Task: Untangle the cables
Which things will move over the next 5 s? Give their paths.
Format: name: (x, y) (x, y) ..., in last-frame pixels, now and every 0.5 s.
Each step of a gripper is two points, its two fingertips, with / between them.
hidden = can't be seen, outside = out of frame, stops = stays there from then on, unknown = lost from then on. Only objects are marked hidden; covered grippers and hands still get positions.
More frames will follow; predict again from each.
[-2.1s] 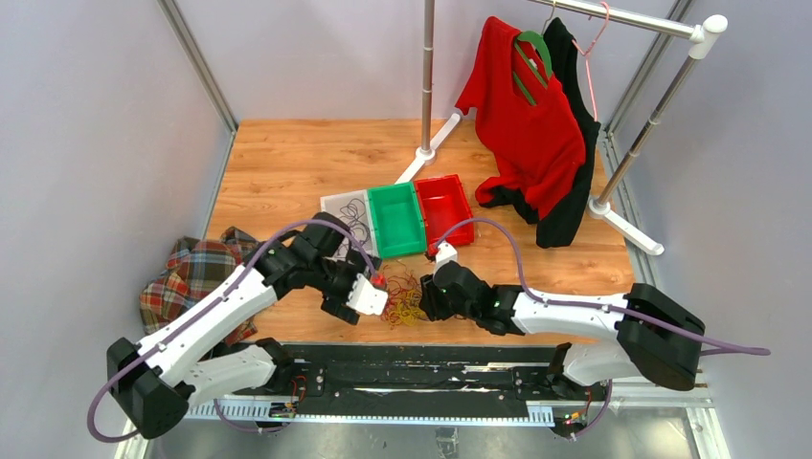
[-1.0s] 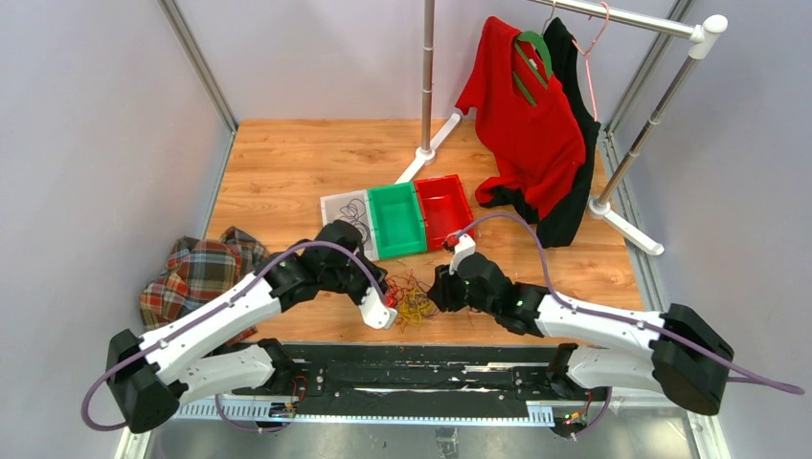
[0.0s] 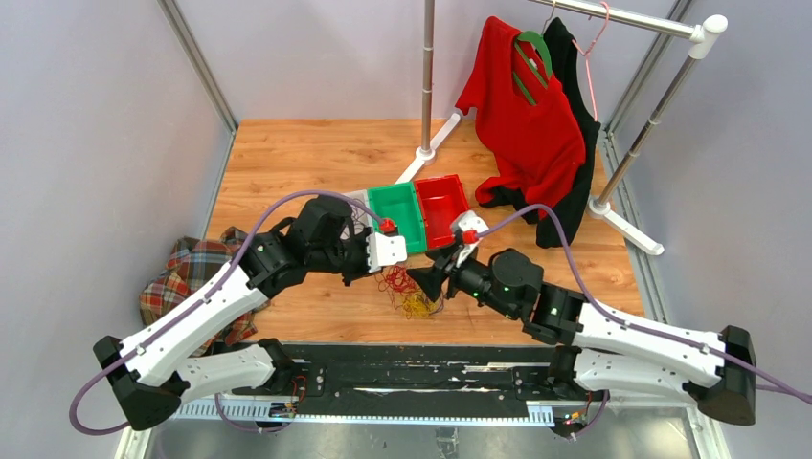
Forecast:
long red cable: (398, 280) (396, 281) (395, 280) (388, 281) (391, 264) (394, 246) (389, 226) (367, 200) (346, 175) (348, 155) (345, 149)
robot's left gripper: (386, 265)/(386, 265) (386, 269)/(386, 269) (388, 279)/(388, 279) (394, 276)/(394, 276) (405, 242)/(405, 242) (390, 186)/(390, 186) (370, 95)/(370, 95) (287, 4)/(287, 4) outside (293, 8)/(293, 8) (294, 8)/(294, 8)
robot's right gripper: (408, 269)/(423, 253) (388, 267)/(404, 252) (388, 257)/(405, 244) (386, 257)/(404, 247) (403, 277)/(418, 270) (413, 282)/(425, 277) (410, 284)/(431, 276) (414, 288)/(436, 279) (416, 288)/(440, 278) (387, 265)/(408, 244) (360, 268)/(376, 250)

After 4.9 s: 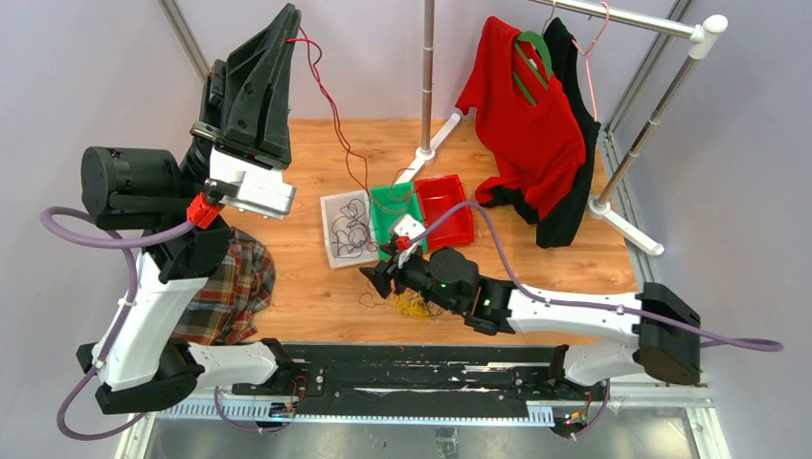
long red cable: (350, 150) (303, 141) (339, 150) (404, 169) (417, 171) (411, 144) (392, 135) (396, 172) (398, 196) (398, 213) (399, 226)
robot's left gripper: (295, 9)/(295, 9) outside outside (386, 82)/(386, 82) (419, 89)/(419, 89) (401, 71)/(401, 71) (383, 52)/(383, 52) (397, 100)/(397, 100) (391, 108)/(391, 108) (391, 136)/(391, 136) (421, 169)/(421, 169)
robot's right gripper: (360, 268)/(377, 248) (383, 292)/(392, 284) (387, 291)/(410, 276) (424, 241)/(452, 230) (444, 248)/(473, 240) (454, 257)/(483, 253) (472, 268)/(501, 268) (475, 269)/(504, 269) stops

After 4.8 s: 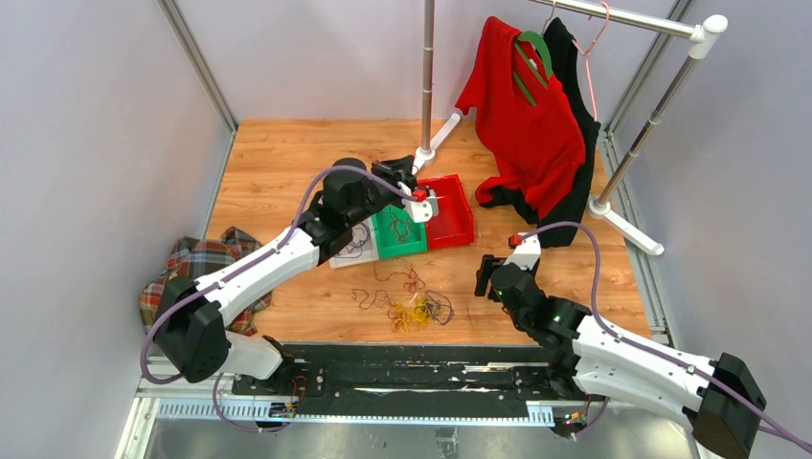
robot's left gripper: (414, 159)/(414, 159) (421, 188)/(421, 188) (403, 193)/(403, 193) (401, 198)/(401, 198) (397, 196)/(400, 214) (397, 173)/(404, 207) (388, 263)/(389, 293) (404, 259)/(404, 278) (412, 262)/(406, 276) (410, 275)/(410, 275) (398, 255)/(398, 255)
robot's right gripper: (480, 271)/(507, 271) (481, 267)/(508, 269) (483, 264)/(510, 267) (482, 264)/(509, 267) (484, 260)/(510, 262) (484, 256)/(511, 258) (482, 260)/(508, 261) (481, 263)/(505, 263) (482, 264)/(503, 264) (484, 266)/(500, 266) (472, 260)/(489, 260)

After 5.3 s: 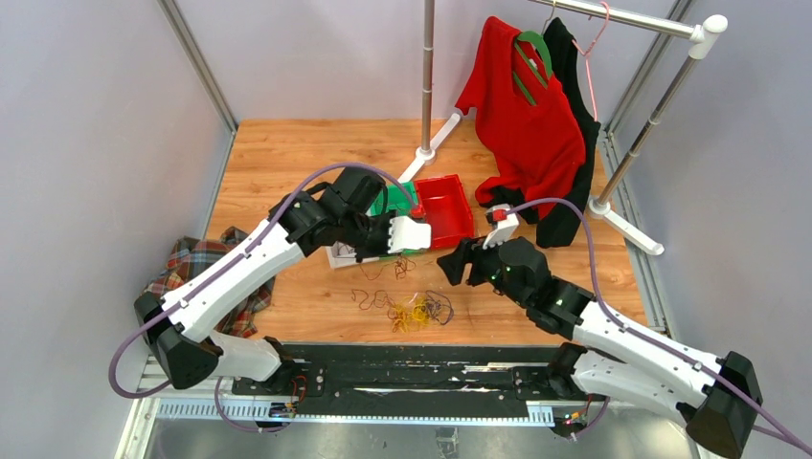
thin dark red cable: (397, 265) (388, 257) (396, 256) (404, 251) (405, 232) (406, 210) (406, 206) (406, 211) (408, 217) (408, 216) (396, 199)
robot's left gripper: (394, 251)/(394, 251) (396, 244)/(396, 244) (402, 243)/(402, 243) (404, 242)/(404, 242) (394, 231)/(394, 231) (381, 177)/(381, 177) (384, 168)/(384, 168) (395, 161)/(395, 161) (397, 165)/(397, 165) (386, 164)/(386, 164) (387, 143)/(387, 143)
robot's right gripper: (439, 259)/(462, 252) (403, 263)/(427, 251) (409, 248)/(434, 242) (422, 245)/(440, 243) (447, 250)/(464, 251) (459, 265)/(478, 267) (465, 261)/(485, 262) (473, 256)/(494, 258) stops

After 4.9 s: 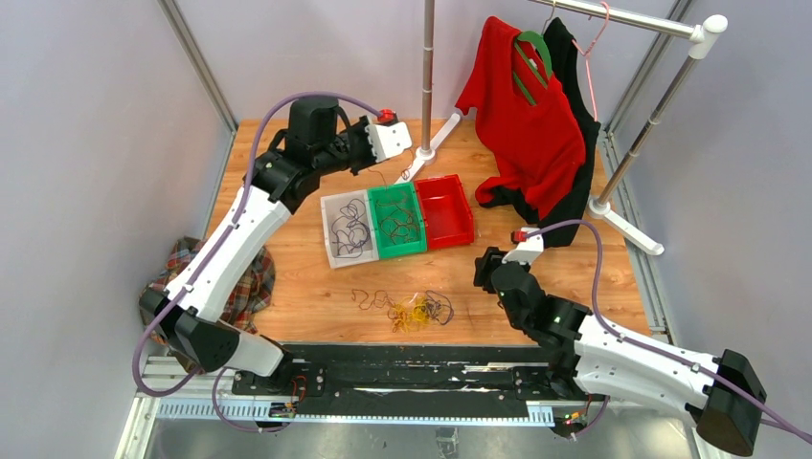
thin dark red cable: (396, 198) (398, 214) (401, 225) stops
robot's left gripper: (386, 142)/(386, 142) (390, 166)/(390, 166) (403, 194)/(403, 194) (397, 200)/(397, 200) (411, 216)/(411, 216) (407, 194)/(412, 220) (392, 176)/(402, 205) (361, 182)/(381, 203) (372, 192)/(381, 201) (382, 194)/(389, 201) (357, 181)/(379, 208)

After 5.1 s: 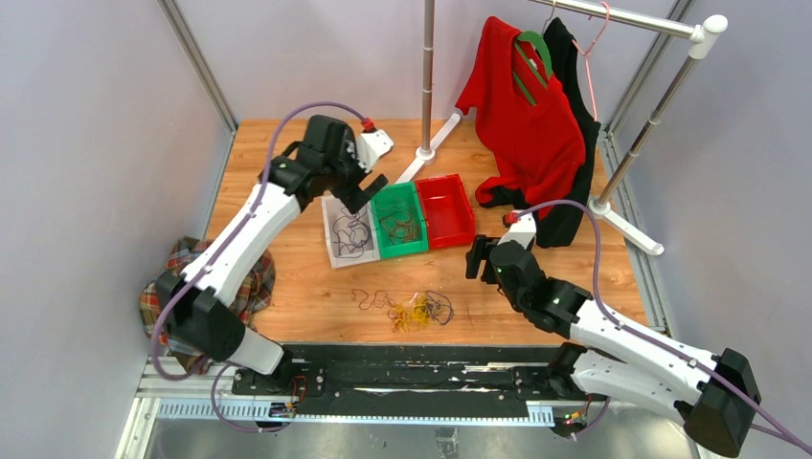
robot's left gripper: (342, 168)/(367, 198) (304, 175)/(333, 205) (316, 197)/(341, 228) (352, 260)/(362, 295) (375, 282)/(376, 309) (381, 296)/(381, 296) (378, 280)/(378, 282) (377, 282)/(380, 302) (379, 292)/(379, 292) (380, 278)/(380, 280) (383, 288)/(384, 300)
robot's right gripper: (469, 253)/(499, 253) (461, 265)/(490, 263) (449, 281)/(473, 277) (436, 289)/(455, 285) (445, 284)/(462, 281) (452, 283)/(466, 280) (449, 282)/(464, 279) (446, 281)/(467, 277) (450, 279)/(466, 276) (446, 276)/(463, 273) (445, 275)/(464, 271)

